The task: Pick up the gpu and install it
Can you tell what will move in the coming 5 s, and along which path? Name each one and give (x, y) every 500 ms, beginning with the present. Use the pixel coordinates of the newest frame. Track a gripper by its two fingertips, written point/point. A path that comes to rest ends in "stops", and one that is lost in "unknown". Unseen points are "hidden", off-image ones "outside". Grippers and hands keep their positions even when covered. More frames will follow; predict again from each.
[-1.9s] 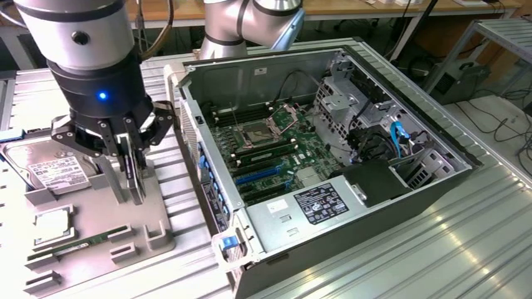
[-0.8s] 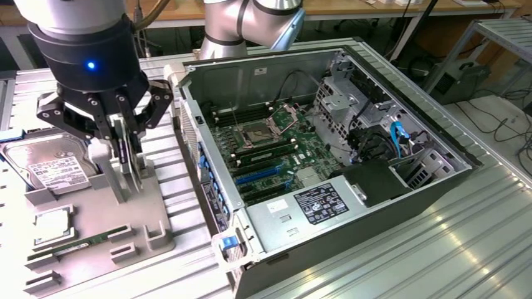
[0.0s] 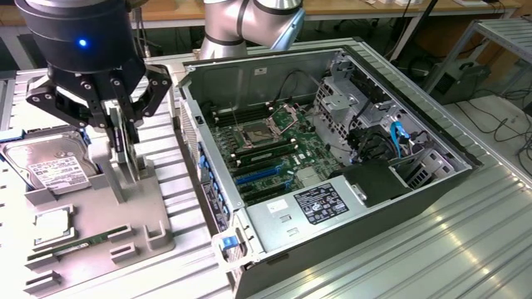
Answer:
graphics card with black fan: (124, 140) (121, 131) (117, 120) (119, 116) (122, 114) (125, 113) (128, 111) (132, 110) (138, 109) (144, 108) (150, 107)
gripper: (134, 140)/(119, 143) (131, 132)/(116, 135) (127, 119)/(111, 122) (125, 112)/(108, 115) (126, 112)/(109, 114) (131, 111)/(114, 114) (138, 110)/(121, 112) (142, 109)/(125, 112) (147, 108)/(131, 111) (153, 107)/(138, 110) (159, 106)/(144, 109)

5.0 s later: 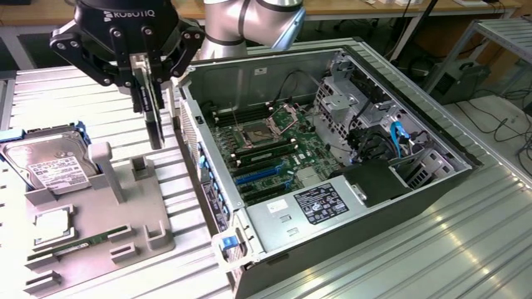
graphics card with black fan: (150, 107) (158, 106) (167, 104) (176, 103) (184, 102) (208, 98) (235, 95) (242, 93) (248, 92) (253, 91) (260, 90)
gripper: (159, 106)/(144, 109) (166, 105)/(151, 107) (173, 104)/(158, 106) (181, 102)/(166, 105) (193, 100)/(178, 103) (212, 97)/(199, 99) (236, 93)/(224, 95) (243, 92)/(230, 94) (248, 91)/(236, 93) (252, 90)/(240, 92) (256, 90)/(244, 92)

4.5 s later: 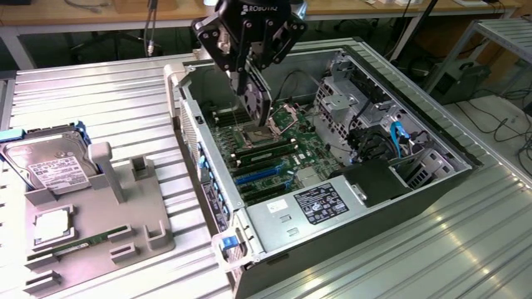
graphics card with black fan: (253, 91) (260, 90) (267, 89) (278, 87) (290, 84) (303, 81) (312, 80) (319, 79) (325, 78) (330, 77) (336, 76)
gripper: (252, 90)/(240, 92) (256, 90)/(244, 92) (262, 89)/(250, 91) (275, 87)/(264, 89) (290, 84)/(280, 86) (304, 82)/(294, 84) (313, 80)/(303, 82) (320, 79)/(311, 81) (327, 79)/(318, 80) (333, 78)/(324, 80) (339, 77)/(330, 79)

